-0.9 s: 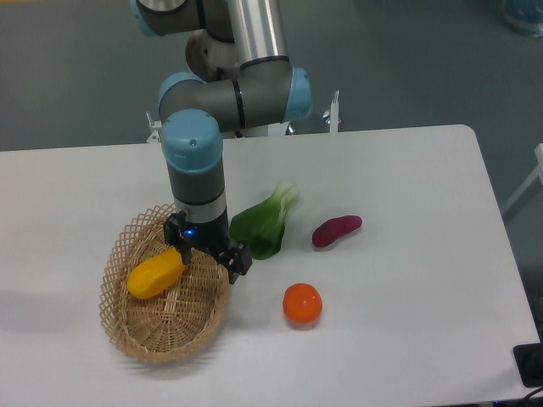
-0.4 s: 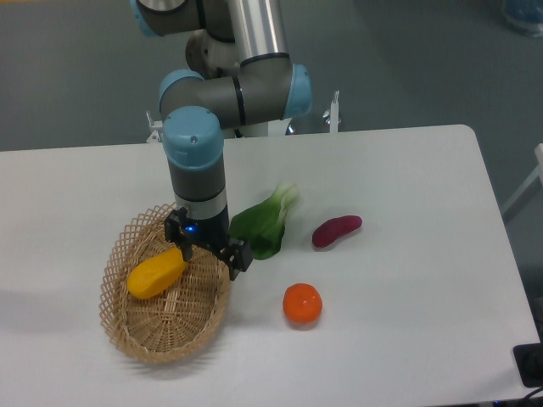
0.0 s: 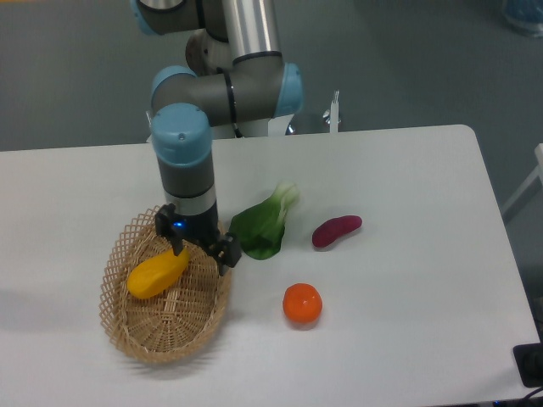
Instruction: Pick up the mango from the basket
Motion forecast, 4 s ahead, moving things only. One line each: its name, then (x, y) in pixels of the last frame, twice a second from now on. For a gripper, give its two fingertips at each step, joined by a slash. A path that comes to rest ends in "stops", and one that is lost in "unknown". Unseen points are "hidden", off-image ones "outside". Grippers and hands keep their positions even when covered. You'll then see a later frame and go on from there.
yellow mango: (157, 273) (157, 273) (157, 273) (158, 276) (161, 280) (182, 287) (260, 263) (333, 238) (368, 221)
gripper: (227, 271)/(185, 253) (188, 270)/(150, 250) (181, 276)/(145, 254) (177, 280)/(153, 265) (177, 280)/(156, 268) (196, 286)/(172, 274) (278, 261)/(252, 247) (361, 238)/(335, 222) (395, 219)/(370, 203)

